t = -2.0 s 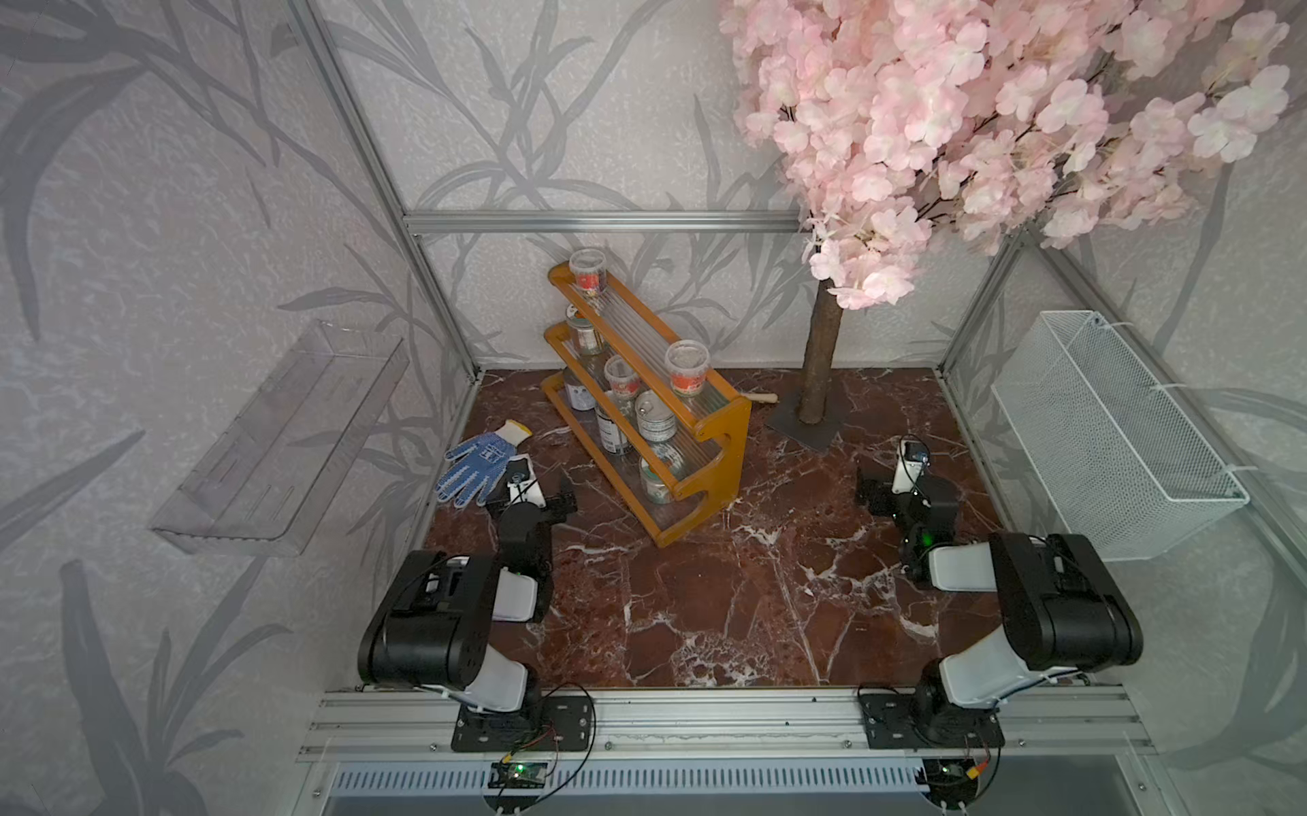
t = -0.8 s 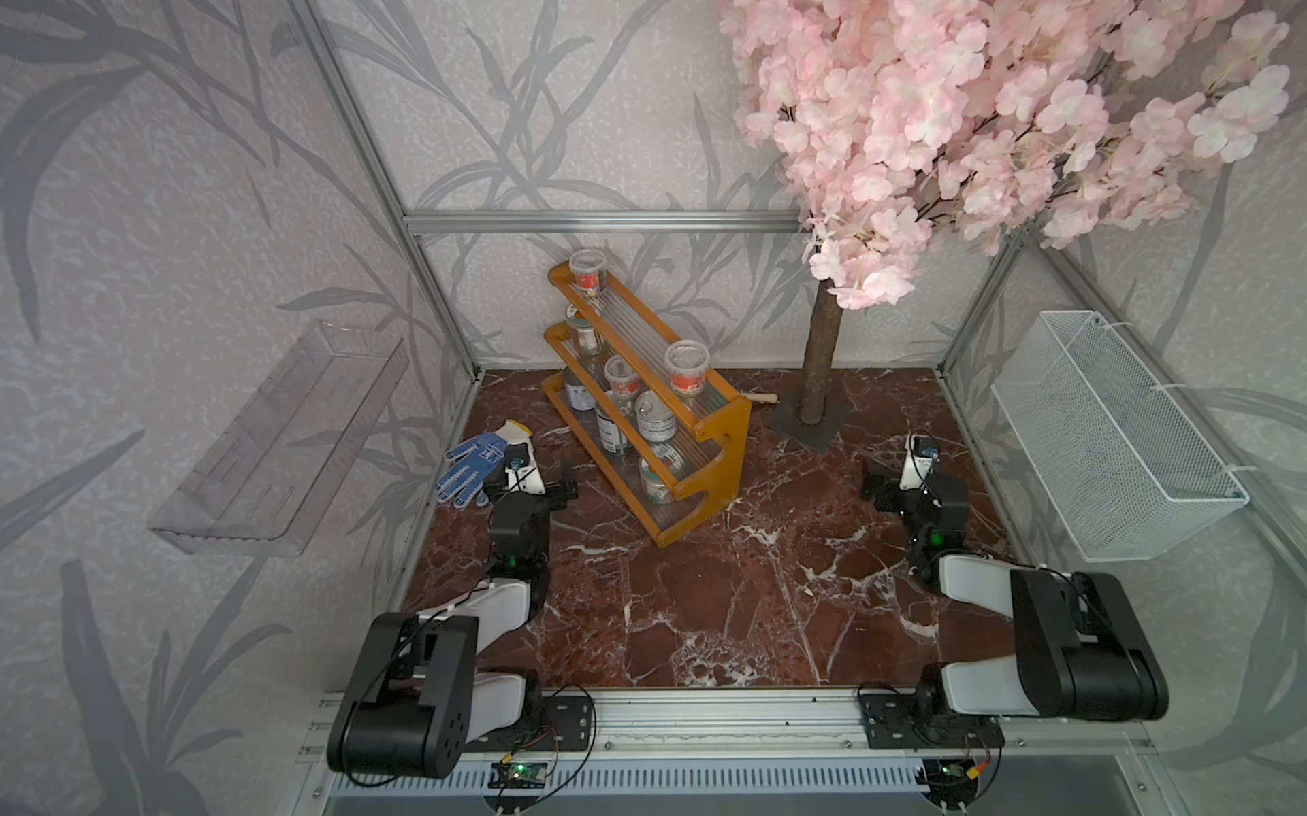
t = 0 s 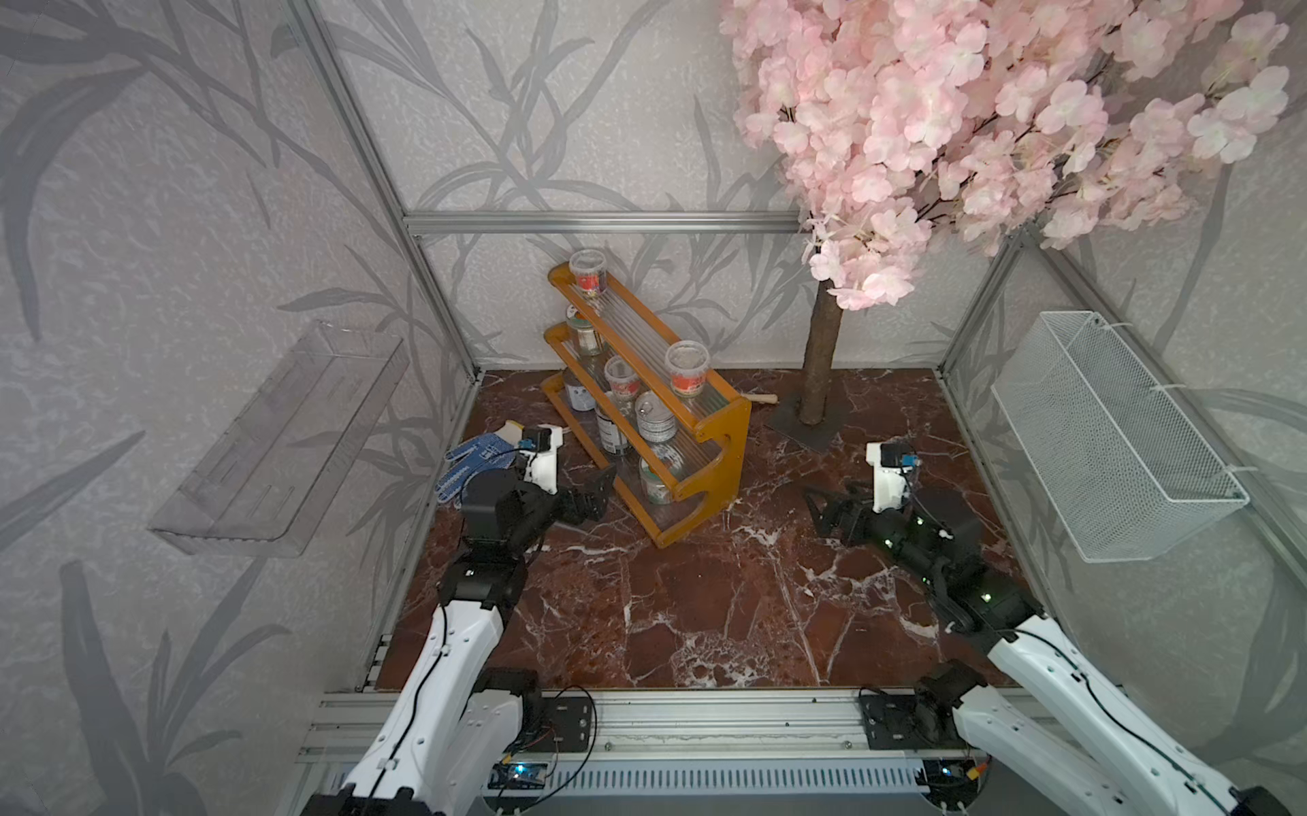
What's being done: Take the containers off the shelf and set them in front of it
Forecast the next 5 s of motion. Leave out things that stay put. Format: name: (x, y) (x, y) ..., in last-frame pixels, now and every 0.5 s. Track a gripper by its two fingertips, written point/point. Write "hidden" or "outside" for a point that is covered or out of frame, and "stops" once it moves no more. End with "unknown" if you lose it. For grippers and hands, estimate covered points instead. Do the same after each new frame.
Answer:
wooden three-tier shelf: (647, 402) (647, 402) (647, 402) (648, 402) (650, 402) (659, 403) (674, 406) (686, 412) (692, 414) stops
clear plastic tub with red label: (588, 271) (588, 271) (588, 271) (588, 271) (588, 271) (592, 275) (602, 282) (610, 291) (612, 296) stops
clear plastic tub with red label: (686, 367) (686, 367) (686, 367) (687, 367) (691, 367) (705, 366) (731, 367) (751, 372) (762, 374) stops
clear plastic tub with red label: (623, 377) (623, 377) (623, 377) (623, 377) (624, 377) (633, 378) (649, 384) (661, 392) (668, 397) stops
silver tin can: (656, 416) (656, 416) (656, 416) (656, 416) (658, 416) (671, 416) (692, 418) (709, 424) (718, 428) stops
jar with colourful lid: (584, 326) (584, 326) (584, 326) (584, 327) (585, 328) (590, 332) (600, 339) (608, 348) (609, 355) stops
can with purple label: (580, 390) (580, 390) (580, 390) (580, 390) (581, 390) (586, 393) (596, 402) (604, 412) (607, 418) stops
can with white label: (613, 428) (613, 428) (613, 428) (613, 428) (616, 428) (624, 431) (641, 437) (653, 446) (660, 453) stops
jar with green label: (662, 473) (662, 473) (662, 473) (662, 473) (665, 473) (677, 475) (700, 479) (716, 486) (725, 489) stops
robot's left gripper: (566, 456)/(614, 468) (577, 494)/(619, 502) (580, 499)/(622, 506) (581, 497)/(622, 504) (581, 497)/(623, 504) (582, 498)/(624, 504) (581, 493)/(623, 499) (570, 468)/(617, 475) (547, 403)/(596, 408) (534, 372)/(578, 379) (544, 366)/(572, 371)
robot's right gripper: (803, 488)/(845, 482) (712, 499)/(762, 494) (670, 475)/(723, 485) (677, 475)/(722, 491) (682, 475)/(719, 492) (706, 472)/(735, 488) (735, 477)/(754, 488) (761, 483)/(770, 489) (771, 485)/(778, 490) (782, 488)/(789, 492) (783, 487)/(790, 491)

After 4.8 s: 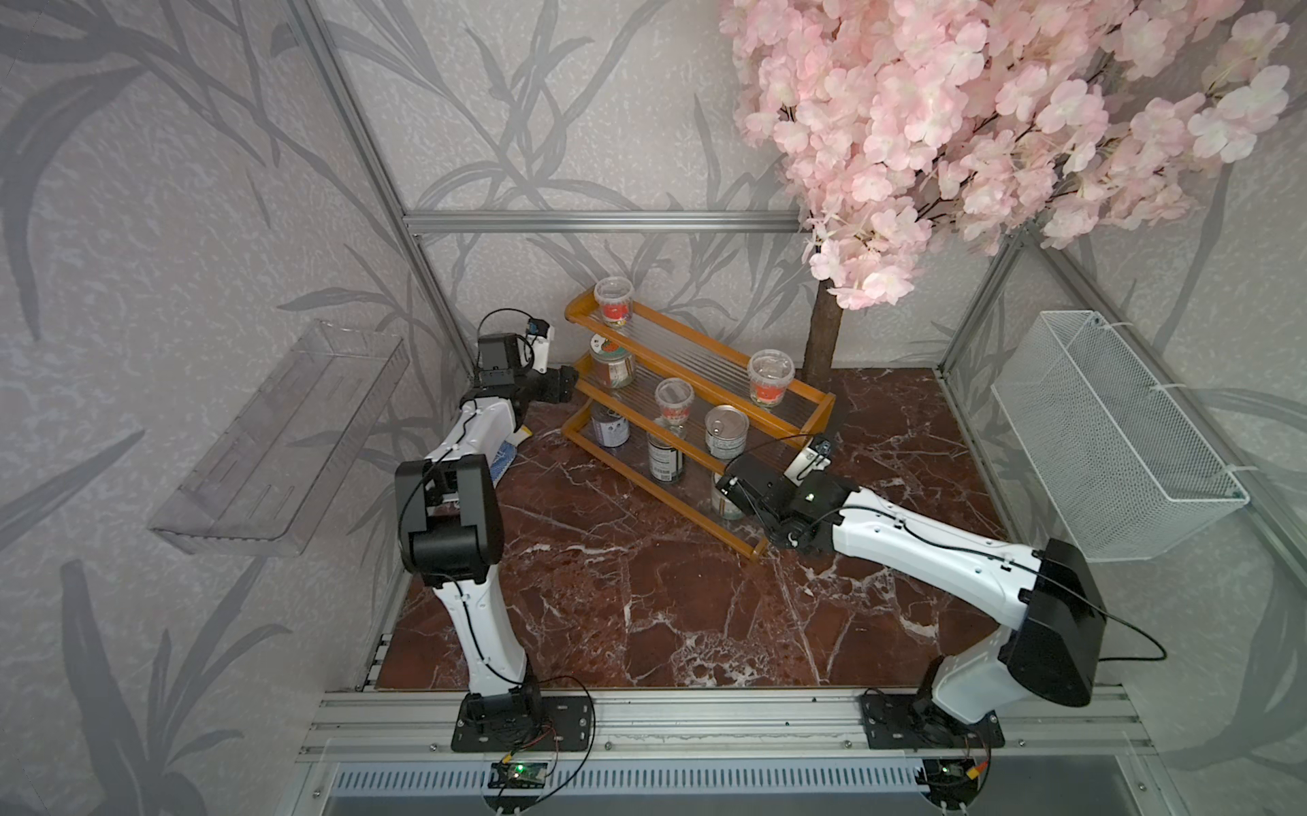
wooden three-tier shelf: (696, 416) (696, 416) (693, 417) (679, 423) (659, 436) (664, 438) (677, 436) (688, 435) (692, 434) stops
clear plastic tub with red label: (613, 302) (613, 301) (606, 304) (583, 321) (553, 353) (557, 359) (571, 356) (584, 355) (588, 355) stops
clear plastic tub with red label: (770, 375) (770, 375) (769, 374) (764, 370) (754, 362) (761, 358) (775, 356) (786, 355) (790, 354) stops
clear plastic tub with red label: (674, 400) (674, 400) (671, 402) (663, 411) (653, 426) (661, 427) (673, 426) (682, 424) (686, 424) stops
silver tin can: (727, 430) (727, 430) (726, 431) (724, 432) (720, 431) (727, 429) (739, 428) (749, 426) (752, 426) stops
jar with colourful lid: (613, 361) (613, 361) (607, 366) (589, 384) (564, 418) (568, 424) (580, 422) (590, 422) (594, 422) stops
can with purple label: (611, 424) (611, 424) (607, 430) (595, 450) (583, 484) (588, 491) (598, 489) (609, 488) (611, 488) stops
can with white label: (666, 459) (666, 459) (665, 461) (661, 471) (660, 487) (667, 489) (678, 487) (686, 486) (689, 485) stops
jar with green label: (733, 492) (733, 492) (734, 491) (738, 489) (739, 484) (747, 482) (757, 481) (766, 481) stops
robot's left gripper: (540, 367)/(575, 373) (555, 364)/(576, 369) (569, 367)/(575, 369) (549, 397)/(555, 399) (524, 446)/(532, 446) (524, 459)/(533, 458) (548, 452)/(558, 452) (553, 451)/(566, 451) (555, 452)/(574, 452) (565, 449)/(584, 450) (565, 442)/(583, 443)
robot's right gripper: (783, 487)/(790, 492) (783, 487)/(790, 491) (785, 485)/(792, 489) (791, 475)/(798, 478) (794, 455)/(801, 457) (795, 446)/(802, 447) (819, 447)/(826, 449) (823, 445)/(830, 446) (823, 444)/(836, 447) (827, 449)/(842, 450) (831, 451)/(855, 453)

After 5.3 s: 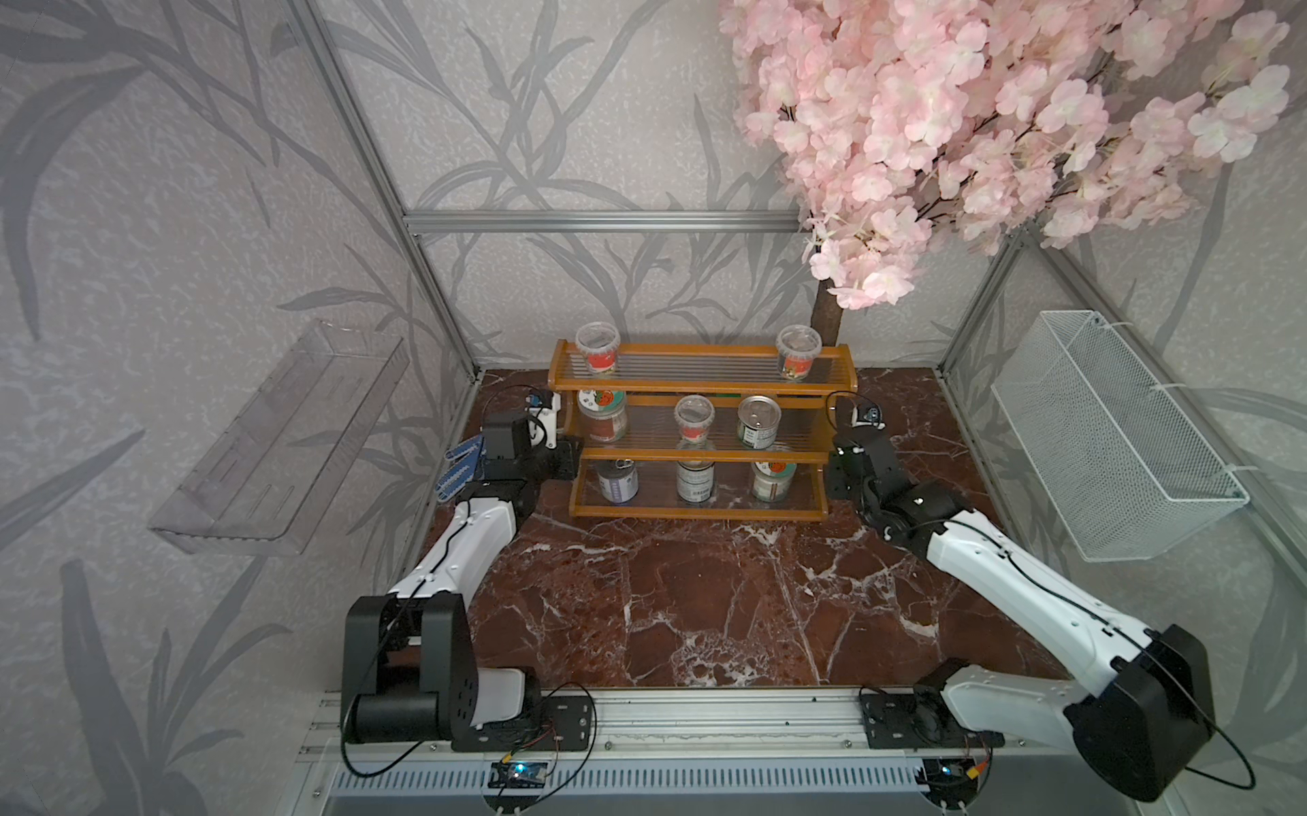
clear plastic tub with red label: (596, 347) (596, 347) (596, 347) (596, 347) (596, 347) (602, 348) (620, 408) (636, 507) (616, 552) stops
robot's left gripper: (566, 440)/(584, 441) (551, 426)/(589, 431) (550, 405)/(605, 421) (564, 349)/(616, 366) (573, 329)/(622, 343) (588, 332)/(624, 343) (612, 357)/(652, 373) (627, 508)/(664, 521) (597, 550)/(634, 551) stops
robot's right gripper: (835, 459)/(866, 461) (819, 464)/(870, 462) (806, 455)/(853, 440) (796, 461)/(832, 437) (800, 463)/(838, 438) (799, 463)/(837, 438) (795, 463)/(832, 437) (786, 479)/(818, 451) (786, 487)/(817, 457) stops

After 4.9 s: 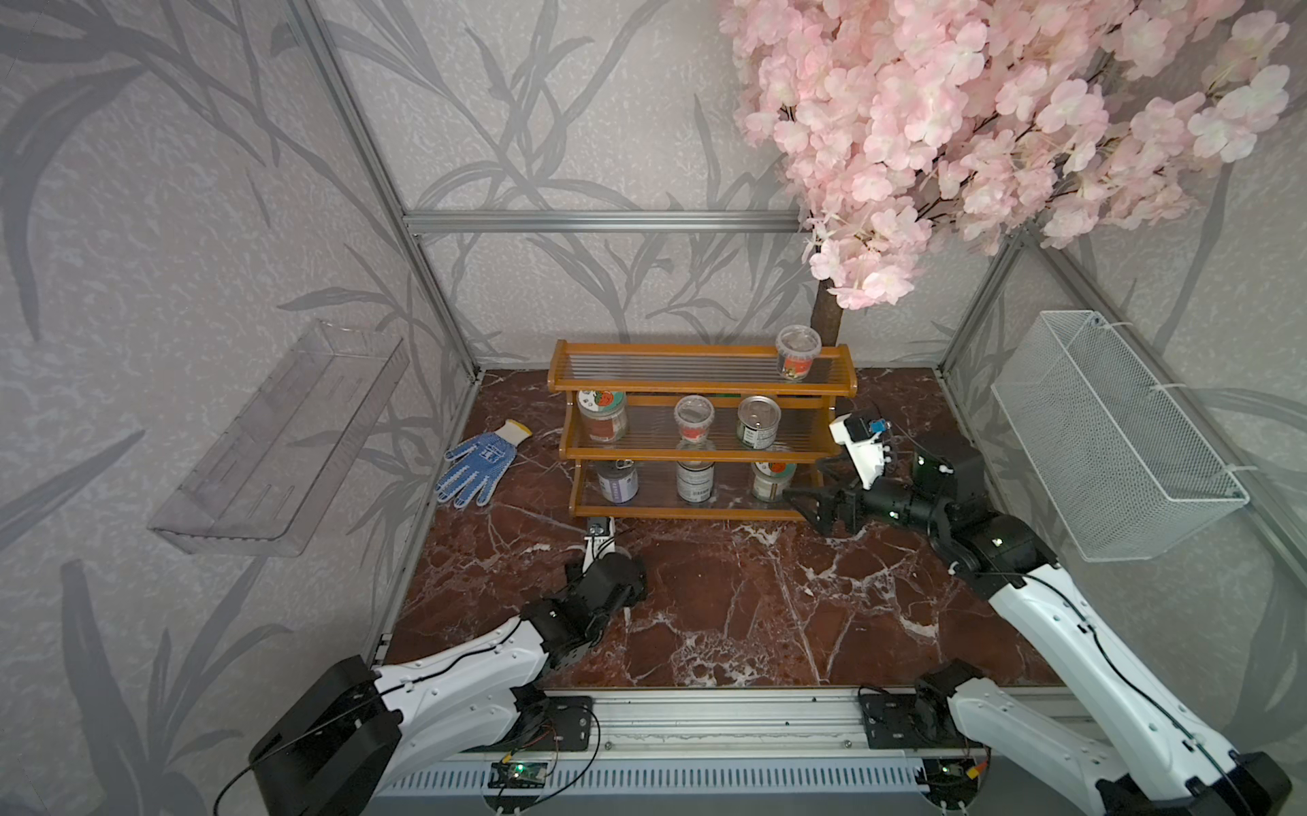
clear plastic tub with red label: (798, 351) (798, 351) (798, 351) (798, 351) (798, 351) (798, 351) (798, 351) (798, 351) (796, 357) (789, 373) (744, 486)
robot's left gripper: (594, 559)/(639, 558) (598, 554)/(637, 553) (596, 549)/(635, 548) (593, 543)/(640, 542) (585, 524)/(639, 522) (606, 464)/(661, 475) (612, 447)/(661, 466) (618, 448)/(664, 468) (618, 452)/(664, 471) (619, 454)/(664, 473) (618, 484)/(661, 506)
robot's right gripper: (784, 494)/(815, 464) (784, 493)/(817, 465) (785, 491)/(818, 462) (785, 490)/(819, 463) (785, 491)/(818, 463) (799, 436)/(837, 409) (786, 383)/(829, 361) (779, 352)/(819, 332) (779, 350)/(811, 334) (774, 371)/(801, 346) (731, 512)/(746, 477)

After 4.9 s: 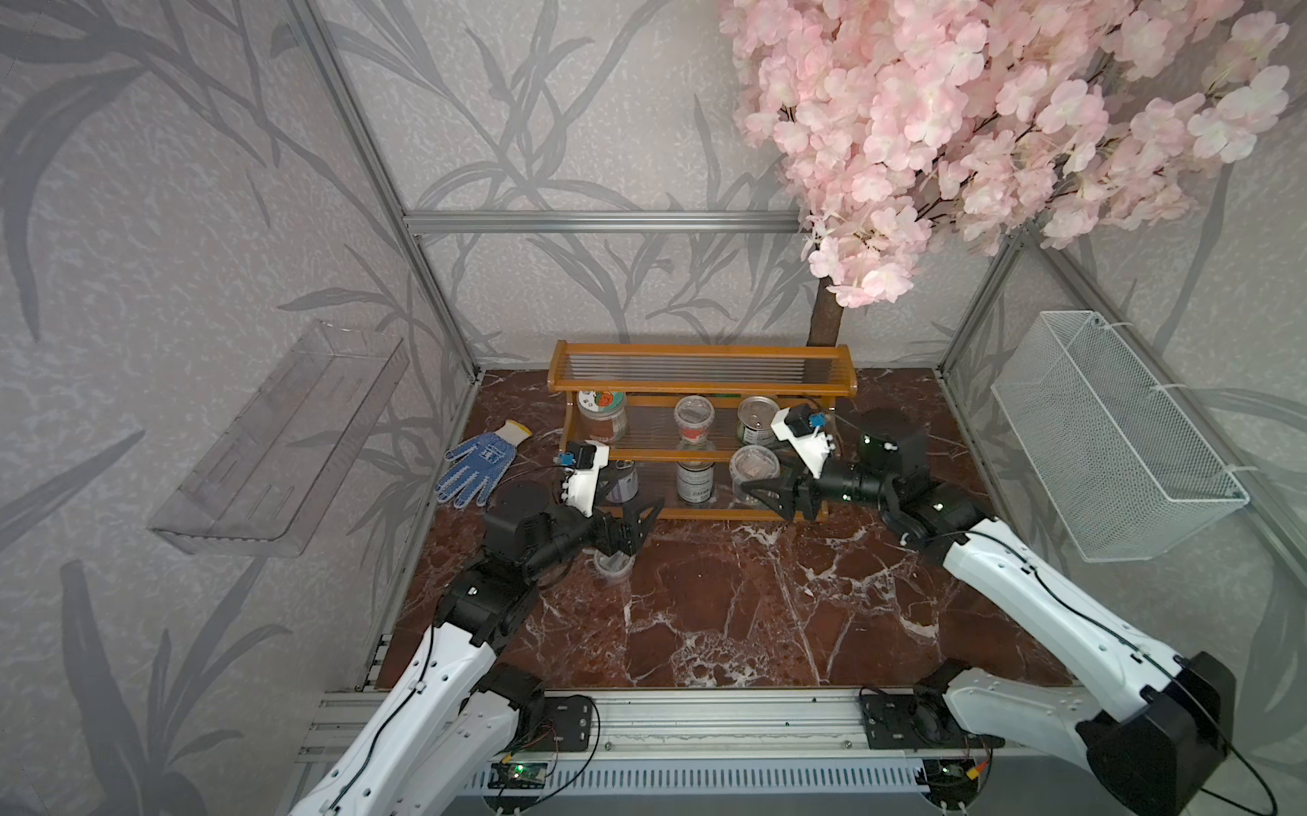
clear plastic tub with red label: (754, 473) (703, 536) (686, 551) stops
robot's right gripper: (742, 487)/(758, 453) (691, 559)/(703, 524) (677, 567)/(689, 534) (671, 576)/(682, 542) (676, 585)/(692, 538) (700, 562)/(725, 514) (743, 467)/(792, 444) (741, 433)/(790, 417) (737, 424)/(783, 410) (738, 418)/(777, 405) (740, 431)/(778, 412)

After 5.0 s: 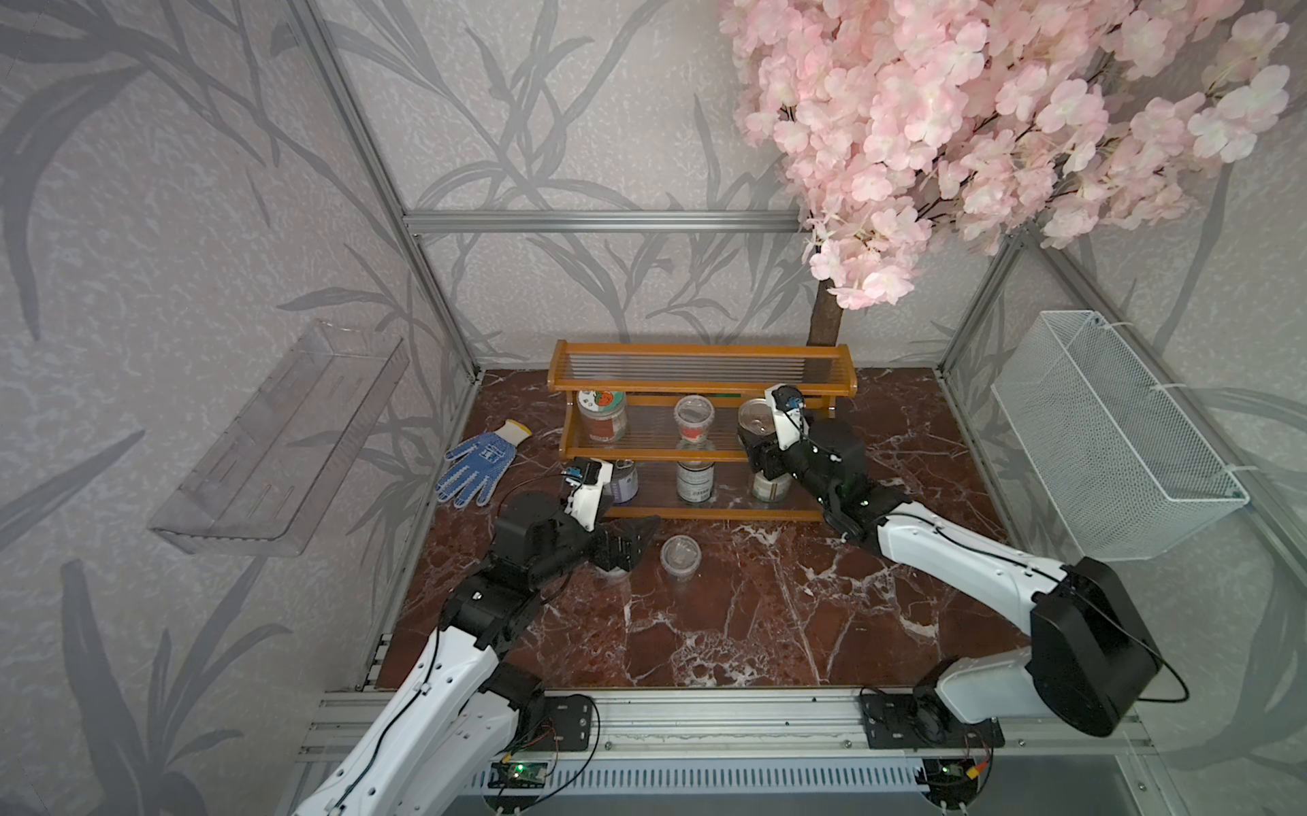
silver tin can: (758, 426) (749, 506) (741, 549) stops
robot's right gripper: (740, 429)/(778, 411) (726, 516)/(755, 482) (728, 569)/(753, 536) (724, 565)/(749, 534) (729, 573)/(757, 538) (733, 569)/(765, 531) (727, 490)/(769, 458) (690, 445)/(733, 419) (674, 424)/(717, 399) stops

